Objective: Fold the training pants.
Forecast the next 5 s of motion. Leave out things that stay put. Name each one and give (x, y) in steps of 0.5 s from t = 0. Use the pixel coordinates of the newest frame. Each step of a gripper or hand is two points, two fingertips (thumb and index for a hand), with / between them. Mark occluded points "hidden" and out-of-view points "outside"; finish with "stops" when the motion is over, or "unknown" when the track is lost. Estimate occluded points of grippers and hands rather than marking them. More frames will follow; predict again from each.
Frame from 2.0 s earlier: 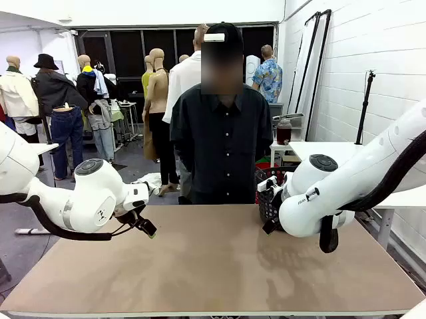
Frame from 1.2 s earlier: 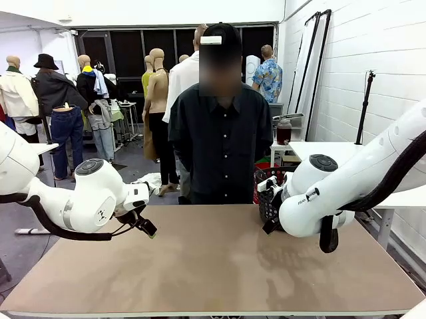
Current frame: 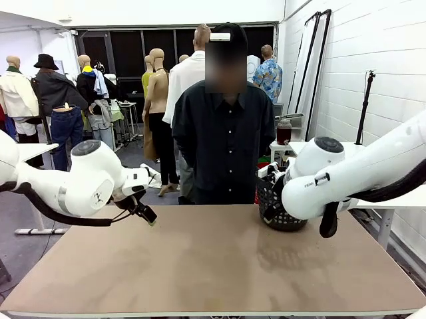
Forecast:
gray training pants: (286, 203) (286, 203) (286, 203) (286, 203) (286, 203) (286, 203) (286, 203) (286, 203) (282, 160) (254, 78) (192, 122)
hand on the left: outside (191, 201)/(188, 207) (198, 207)/(193, 215) (203, 204)/(199, 213) (254, 184)/(260, 189) (287, 178)/(298, 180) (294, 193)/(303, 193) (294, 191)/(302, 189) (279, 130)/(285, 126) (217, 54)/(216, 45) (169, 118)/(170, 112)
hand on the right: outside outside outside outside outside outside outside outside outside (254, 195)/(254, 204) (228, 161)/(228, 176)
robot's left gripper: (153, 225)/(136, 214) (150, 207)/(132, 196) (149, 194)/(131, 183) (149, 186)/(131, 174) stops
robot's right gripper: (284, 210)/(267, 221) (290, 194)/(273, 205) (292, 174)/(274, 185) (293, 166)/(275, 177) stops

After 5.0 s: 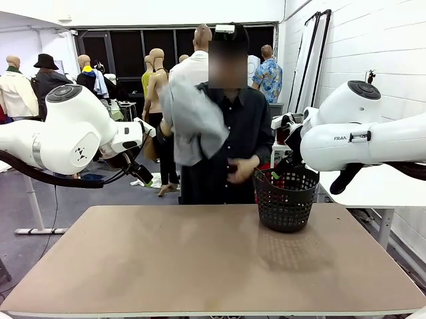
gray training pants: (192, 122) (193, 158) (209, 175) (212, 188) (216, 205) (211, 184) (206, 162) (201, 130) (198, 94) (199, 107) (199, 120)
hand on the left: (169, 118)/(170, 112) (184, 144)/(186, 149) (195, 149)/(190, 158) (203, 161)/(201, 170) (190, 152)/(190, 161) (179, 120)/(180, 128) (167, 88)/(169, 94) (158, 52)/(161, 57) (154, 20)/(157, 25) (151, 26)/(155, 35) (149, 32)/(154, 46)
hand on the right: (228, 161)/(228, 176) (214, 148)/(209, 159) (222, 129)/(216, 132) (227, 133)/(221, 140) (238, 151)/(237, 160) (238, 116)/(238, 124) (238, 81)/(238, 89) (237, 43)/(238, 50) (236, 13)/(236, 19) (237, 24)/(236, 30) (239, 35)/(235, 42)

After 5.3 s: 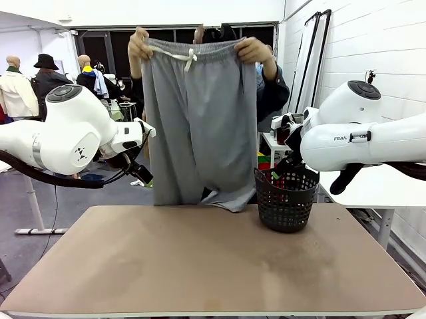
gray training pants: (200, 128) (208, 142) (217, 157) (225, 171) (225, 173) (224, 173) (216, 172) (208, 170) (202, 157) (201, 153) (204, 155)
hand on the left: (147, 36)/(152, 52) (166, 59)/(172, 71) (185, 82)/(191, 90) (204, 105)/(210, 110) (202, 98)/(203, 104) (198, 92)/(197, 99) (202, 94)/(201, 102) (207, 93)/(205, 102) (202, 71)/(202, 81) (200, 64)/(202, 74) (201, 67)/(203, 75)
hand on the right: (240, 41)/(235, 49) (235, 56)/(231, 64) (231, 72)/(227, 79) (226, 87)/(224, 94) (231, 91)/(230, 101) (235, 93)/(235, 104) (223, 94)/(221, 104) (213, 103)/(208, 112) (221, 141)/(213, 148) (224, 141)/(217, 147) (225, 117)/(220, 121)

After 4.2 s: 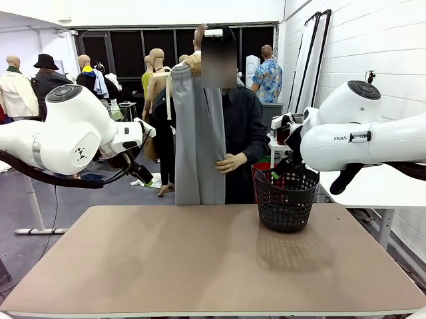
gray training pants: (199, 152) (202, 154) (206, 156) (209, 158) (213, 162) (216, 167) (213, 167) (208, 167) (203, 166) (204, 165) (209, 161)
hand on the left: (200, 62)/(201, 72) (201, 65)/(202, 74) (201, 68)/(204, 76) (201, 71)/(205, 78) (200, 78)/(204, 83) (199, 84)/(203, 89) (200, 86)/(204, 91) (202, 86)/(205, 93) (205, 86)/(206, 95) (210, 86)/(212, 95) (218, 85)/(218, 96)
hand on the right: (224, 156)/(216, 163) (225, 131)/(218, 137) (226, 107)/(221, 111) (227, 82)/(223, 85) (225, 85)/(221, 87) (224, 87)/(220, 90) (220, 87)/(216, 91) (216, 87)/(212, 92) (212, 88)/(207, 92) (235, 109)/(234, 113) (253, 177)/(255, 184)

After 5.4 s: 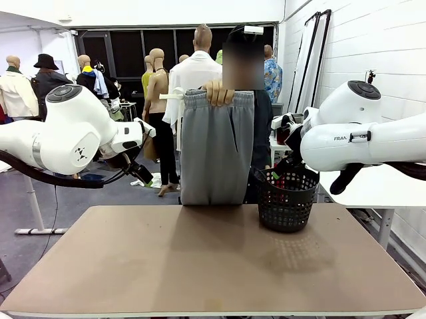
hand on the left: (228, 90)/(228, 103) (226, 95)/(224, 110) (224, 97)/(222, 112) (224, 99)/(222, 114) (226, 98)/(224, 112) (226, 98)/(224, 113) (226, 98)/(224, 113) (228, 99)/(225, 113) (229, 99)/(227, 114) (231, 100)/(229, 115) (232, 101)/(230, 116)
robot's left gripper: (149, 184)/(130, 172) (149, 184)/(130, 172) (149, 184)/(130, 172) (148, 183)/(132, 168) (142, 193)/(137, 174) (140, 195)/(137, 175) (144, 193)/(142, 172) (153, 187)/(155, 165) (158, 182)/(160, 160) (162, 180)/(163, 158) (171, 175)/(171, 153)
robot's right gripper: (294, 165)/(275, 176) (294, 165)/(275, 176) (294, 165)/(275, 176) (290, 162)/(275, 176) (283, 163)/(274, 180) (282, 161)/(275, 180) (279, 164)/(274, 183) (268, 159)/(265, 178) (265, 155)/(262, 173) (263, 155)/(260, 173) (258, 152)/(257, 170)

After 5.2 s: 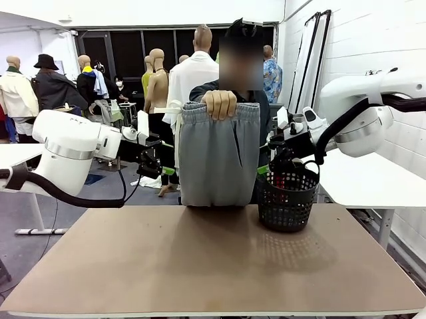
hand on the left: (233, 101)/(231, 116) (234, 101)/(232, 116) (237, 102)/(235, 116) (237, 100)/(234, 114) (238, 100)/(235, 114) (240, 99)/(234, 114) (244, 97)/(233, 115) stops
robot's left gripper: (173, 172)/(172, 149) (178, 170)/(178, 148) (180, 161)/(179, 141) (183, 155)/(180, 136) (185, 157)/(183, 138) (188, 152)/(188, 133) (191, 150)/(192, 132) (194, 149)/(196, 132) (196, 148)/(198, 132) (200, 143)/(201, 128) (207, 141)/(207, 127)
robot's right gripper: (258, 153)/(258, 170) (255, 149)/(254, 167) (252, 142)/(251, 161) (253, 142)/(252, 161) (251, 142)/(251, 162) (249, 137)/(249, 157) (247, 133)/(247, 153) (246, 132)/(246, 151) (244, 130)/(245, 148) (241, 127)/(242, 144) (241, 128)/(241, 143)

